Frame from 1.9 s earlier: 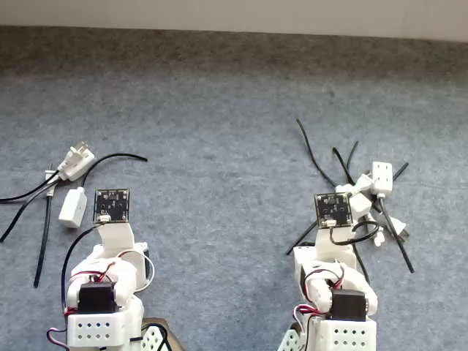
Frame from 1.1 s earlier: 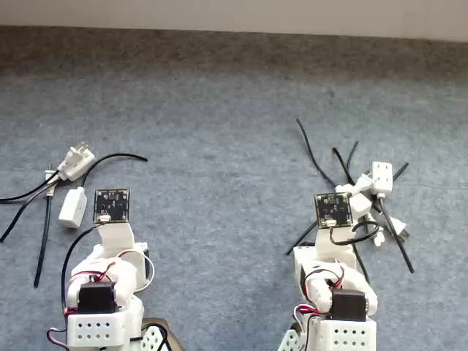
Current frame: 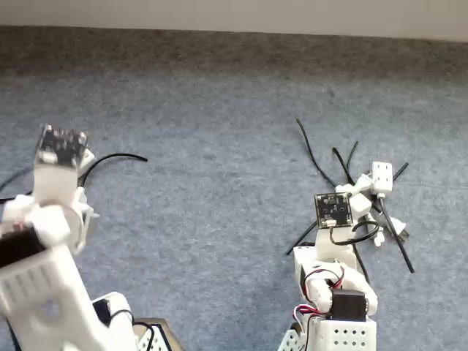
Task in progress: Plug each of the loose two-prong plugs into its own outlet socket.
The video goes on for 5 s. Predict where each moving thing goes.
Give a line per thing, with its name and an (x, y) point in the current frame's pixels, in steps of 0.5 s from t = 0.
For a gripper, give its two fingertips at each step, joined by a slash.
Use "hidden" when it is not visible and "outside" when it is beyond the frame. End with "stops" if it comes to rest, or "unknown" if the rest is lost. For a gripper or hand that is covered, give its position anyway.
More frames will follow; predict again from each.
white outlet socket with curved black cord: (74, 205) (74, 205) (74, 205) (73, 205) (95, 185) (181, 151) (206, 180) (211, 193) (221, 203) (224, 208) (224, 208)
left gripper: (53, 218)/(79, 223) (48, 213)/(77, 220) (49, 210)/(78, 218) (58, 208)/(81, 215) (85, 185)/(104, 191) (171, 153)/(189, 161) (198, 179)/(216, 187) (201, 191)/(220, 204) (209, 202)/(231, 216) (225, 200)/(248, 213) (219, 199)/(227, 204)

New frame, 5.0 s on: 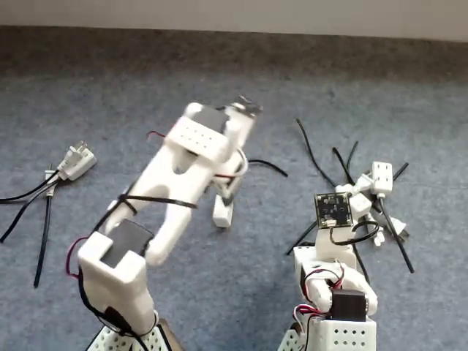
white outlet socket with curved black cord: (224, 208) (226, 208) (228, 209) (233, 211) (248, 228) (240, 220) (247, 226) (245, 226) (229, 217) (216, 212) (214, 211)
left gripper: (219, 199)/(227, 204) (218, 204)/(226, 208) (217, 209)/(224, 213) (223, 215)/(230, 219) (238, 224)/(246, 228) (231, 214)/(238, 218) (237, 221)/(245, 226) (234, 223)/(241, 227) (218, 217)/(225, 221) (207, 217)/(214, 221) (197, 226)/(204, 231)
right gripper: (310, 244)/(318, 244) (310, 244)/(318, 244) (310, 244)/(318, 244) (310, 244)/(318, 244) (310, 244)/(318, 244) (310, 244)/(318, 244) (310, 244)/(318, 244) (310, 244)/(318, 244) (310, 244)/(318, 244) (309, 236)/(318, 235) (301, 214)/(312, 213)

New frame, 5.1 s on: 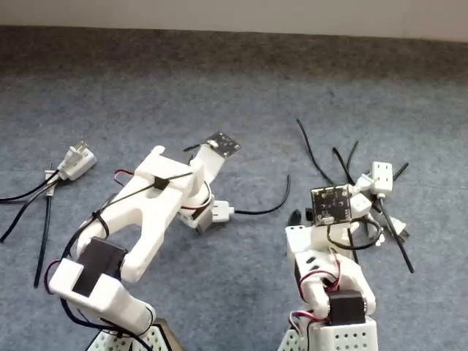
white outlet socket with curved black cord: (214, 212) (214, 212) (214, 212) (214, 212) (214, 212) (225, 211) (218, 210) (219, 211) (219, 211) (221, 212) (230, 213)
right gripper: (297, 210)/(309, 208) (280, 198)/(319, 196) (327, 168)/(369, 175) (296, 168)/(336, 172) (282, 206)/(314, 208) (294, 207)/(320, 208) (292, 190)/(318, 190) (298, 185)/(323, 184) (293, 195)/(316, 193) (291, 202)/(312, 200) (301, 198)/(320, 197)

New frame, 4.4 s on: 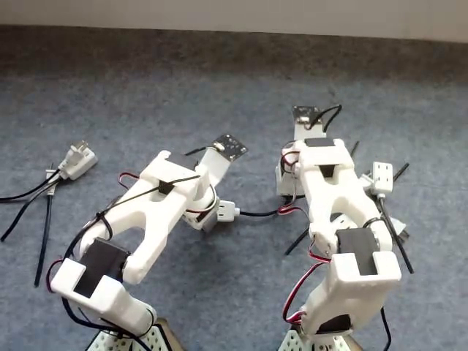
white outlet socket with curved black cord: (219, 211) (228, 213) (237, 214) (244, 215) (244, 215) (244, 215) (244, 215) (241, 213) (238, 211) stops
left gripper: (199, 227)/(205, 232) (199, 228)/(206, 232) (199, 228)/(206, 232) (193, 223)/(200, 228) (162, 199)/(169, 203) (113, 177)/(120, 179) (48, 175)/(58, 175) (51, 156)/(68, 161) (59, 139)/(76, 148) (54, 150)/(70, 163) (61, 155)/(78, 173)
right gripper: (289, 203)/(311, 200) (299, 199)/(318, 197) (309, 195)/(325, 195) (317, 190)/(332, 190) (319, 180)/(334, 180) (301, 182)/(318, 180) (266, 210)/(282, 203) (259, 219)/(269, 211) (258, 218)/(265, 212) stops

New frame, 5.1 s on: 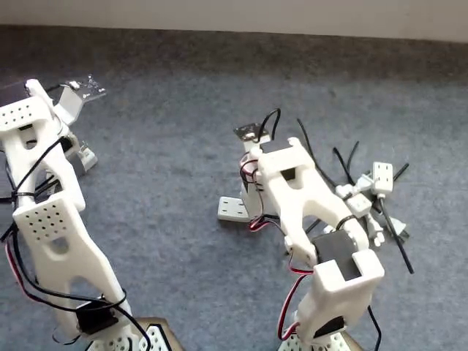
white two-prong plug with black cord: (73, 156) (73, 156) (73, 155) (78, 147) (90, 161) (95, 172) (99, 175) (97, 177) hidden (107, 171) hidden
left gripper: (63, 156)/(80, 174) (65, 154)/(78, 167) (67, 151)/(76, 161) (71, 145)/(80, 154) (81, 157)/(90, 168) (86, 167)/(95, 180) (88, 169)/(98, 186) (90, 170)/(99, 187) (97, 172)/(107, 188) (101, 169)/(109, 182) (124, 146)/(132, 157)

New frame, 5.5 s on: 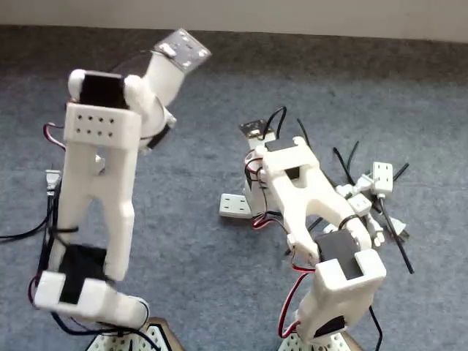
white outlet socket with curved black cord: (240, 207) (240, 207) (240, 206) (243, 195) (249, 179) hidden hidden hidden hidden hidden hidden
white two-prong plug with black cord: hidden hidden (185, 144) (187, 152) (189, 154) (194, 158) (199, 162) hidden (209, 166) hidden hidden
left gripper: (139, 124)/(148, 132) (164, 131)/(177, 135) (178, 141)/(195, 143) (181, 146)/(198, 148) (183, 148)/(201, 150) (189, 152)/(206, 154) (194, 155)/(211, 157) (198, 158)/(215, 160) (202, 159)/(218, 162) stops
right gripper: (263, 214)/(268, 208) (263, 214)/(268, 208) (262, 213)/(268, 207) (266, 200)/(272, 194) (269, 181)/(275, 174) (261, 176)/(267, 169) (254, 171)/(260, 164) (248, 190)/(253, 183) (245, 198)/(249, 191) (249, 196)/(253, 189) (254, 193)/(260, 186)

